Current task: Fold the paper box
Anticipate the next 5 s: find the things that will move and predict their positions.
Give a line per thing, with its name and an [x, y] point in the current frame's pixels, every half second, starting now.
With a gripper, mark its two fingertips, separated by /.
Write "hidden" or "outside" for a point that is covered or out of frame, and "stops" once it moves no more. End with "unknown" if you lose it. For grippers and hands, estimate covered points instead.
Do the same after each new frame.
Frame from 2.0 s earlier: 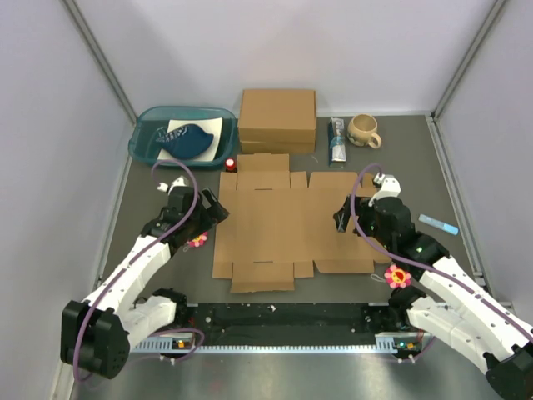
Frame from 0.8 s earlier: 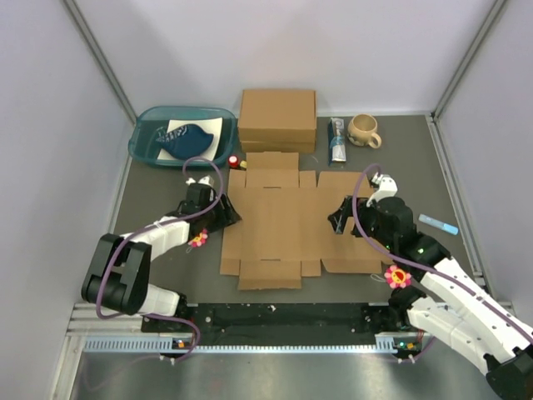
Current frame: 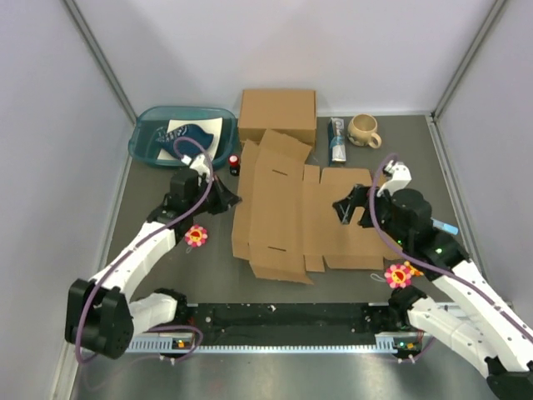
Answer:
die-cut brown cardboard box blank: [305, 212] [321, 175] [322, 173] [327, 182] [323, 221] [324, 238] [325, 238] [327, 238] [319, 204] [309, 197] [305, 239]
pink plush flower keychain: [397, 276] [397, 276] [397, 276] [397, 276] hidden hidden hidden hidden [370, 248] [371, 250] [373, 255]
robot's left gripper: [240, 199]/[240, 199] [263, 154]/[263, 154] [266, 128]/[266, 128] [267, 129]/[267, 129] [281, 124]/[287, 122] [236, 137]/[259, 128] [221, 220]/[242, 204] [243, 222]/[255, 214] [251, 180]/[251, 180] [246, 155]/[246, 155] [249, 185]/[249, 185]
robot's right gripper: [335, 202]/[362, 202] [382, 174]/[412, 174] [430, 180]/[461, 181] [435, 187]/[468, 187] [417, 187]/[452, 186] [388, 188]/[423, 187] [370, 193]/[403, 192] [366, 197]/[398, 196] [372, 192]/[404, 190] [378, 191]/[410, 188] [362, 204]/[393, 201]

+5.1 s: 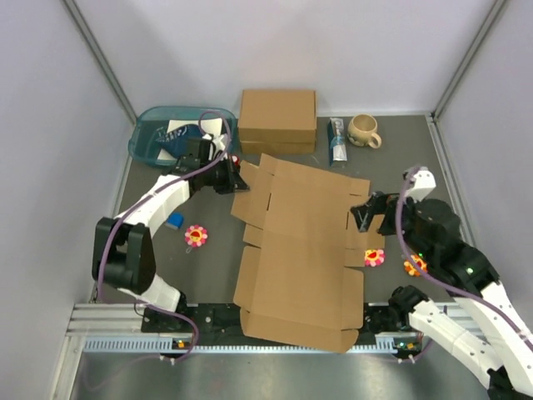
die-cut brown cardboard box blank: [304, 250] [301, 256] [301, 258] [300, 258] [299, 258] [298, 257] [298, 257] [298, 257] [300, 262] [305, 272] [306, 281]
robot's left gripper: [248, 188]/[248, 188] [228, 177]/[237, 175] [245, 178]/[253, 177] [248, 171]/[258, 170] [247, 177]/[260, 175] [250, 181]/[259, 179] [257, 176]/[258, 175] [271, 176]/[271, 176] [270, 177]/[270, 177] [261, 193]/[261, 193] [263, 211]/[263, 211]
robot's right gripper: [352, 206]/[382, 204] [322, 204]/[346, 204] [313, 216]/[320, 217] [314, 227]/[318, 227] [312, 226]/[316, 226] [311, 226]/[316, 226] [311, 226]/[316, 227] [311, 226]/[316, 227] [309, 226]/[322, 227] [307, 195]/[326, 194] [299, 202]/[313, 191]

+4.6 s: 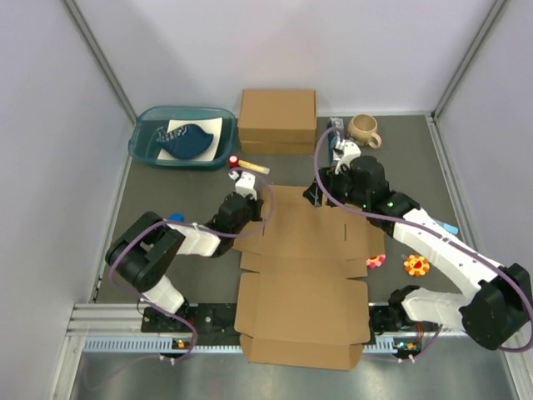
die-cut brown cardboard box blank: [306, 274] [306, 283] [305, 289] [305, 289] [298, 288] [288, 286] [287, 277] [288, 280] [289, 281] stops
robot's left gripper: [263, 199]/[263, 199] [264, 211]/[264, 211] [261, 215]/[261, 215] [260, 215]/[260, 215] [260, 214]/[260, 214] [252, 200]/[260, 203] [239, 186]/[250, 188] [232, 215]/[247, 215] [238, 232]/[251, 233] [249, 233]/[249, 233] [266, 240]/[267, 240]
robot's right gripper: [304, 193]/[322, 189] [298, 207]/[310, 195] [285, 196]/[295, 185] [280, 204]/[288, 193] [281, 210]/[285, 203] [292, 205]/[293, 205] [309, 202]/[309, 202] [312, 208]/[312, 208] [312, 207]/[312, 207] [315, 210]/[315, 210] [310, 210]/[310, 210]

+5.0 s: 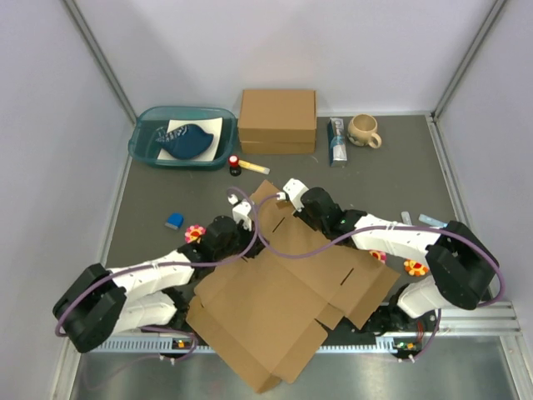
die-cut brown cardboard box blank: [287, 285] [286, 286] [286, 287] [292, 289] [293, 289] [293, 288] [290, 288] [292, 284] [300, 276] [308, 258] [306, 253]
robot's left gripper: [265, 240]/[267, 241] [232, 228]/[252, 231] [238, 247]/[251, 249] [254, 245]/[254, 245] [263, 250]/[263, 250] [271, 255]/[273, 256] [261, 241]/[287, 255] [228, 212]/[258, 214] [237, 214]/[263, 217] [237, 212]/[262, 213] [235, 212]/[259, 213]
robot's right gripper: [310, 210]/[310, 210] [309, 211]/[309, 211] [308, 212]/[308, 212] [308, 213]/[308, 213] [313, 212]/[313, 212] [315, 211]/[315, 211] [313, 213]/[313, 213] [308, 210]/[308, 210] [322, 211]/[322, 211] [325, 191]/[325, 191] [315, 192]/[315, 192]

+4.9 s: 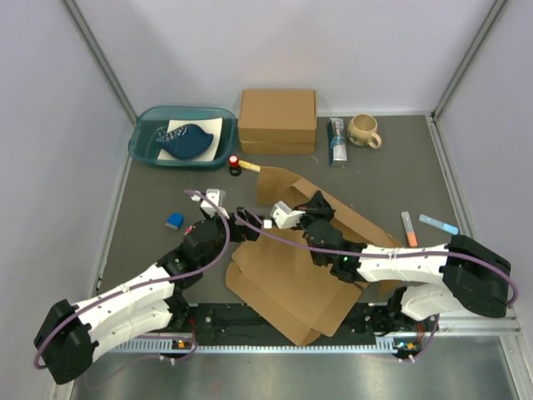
die-cut brown cardboard box blank: [307, 254] [300, 248] [297, 245] [295, 246] [294, 247] [300, 250] [303, 259] [305, 263] stops
robot's left gripper: [235, 212]/[259, 213] [227, 210]/[251, 210] [226, 205]/[251, 208] [218, 205]/[246, 206] [211, 219]/[237, 215] [212, 214]/[235, 206] [217, 201]/[239, 192] [220, 206]/[241, 201] [234, 200]/[251, 200] [242, 199]/[252, 200] [242, 195]/[252, 196]
robot's right gripper: [316, 191]/[316, 191] [304, 184]/[304, 184] [302, 182]/[302, 182] [291, 183]/[291, 183] [297, 180]/[297, 180] [306, 184]/[306, 184] [298, 195]/[298, 195] stops

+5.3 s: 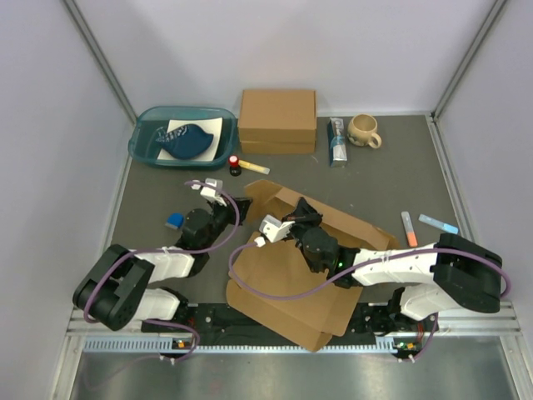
die-cut brown cardboard box blank: [306, 264] [306, 267] [307, 270] [307, 273] [307, 274] [308, 274] [312, 276] stops
robot's left gripper: [249, 197]/[250, 198] [251, 203]/[251, 203] [251, 213]/[251, 213] [254, 217]/[254, 217] [255, 206]/[255, 206] [262, 216]/[262, 216] [272, 227]/[272, 227] [280, 231]/[283, 233] [260, 233]/[270, 237] [241, 221]/[253, 225] [241, 219]/[253, 220]
robot's right gripper: [300, 198]/[300, 198] [301, 197]/[301, 197] [301, 198]/[301, 198] [302, 200]/[302, 200] [305, 199]/[305, 199] [308, 201]/[308, 201] [310, 203]/[310, 203] stops

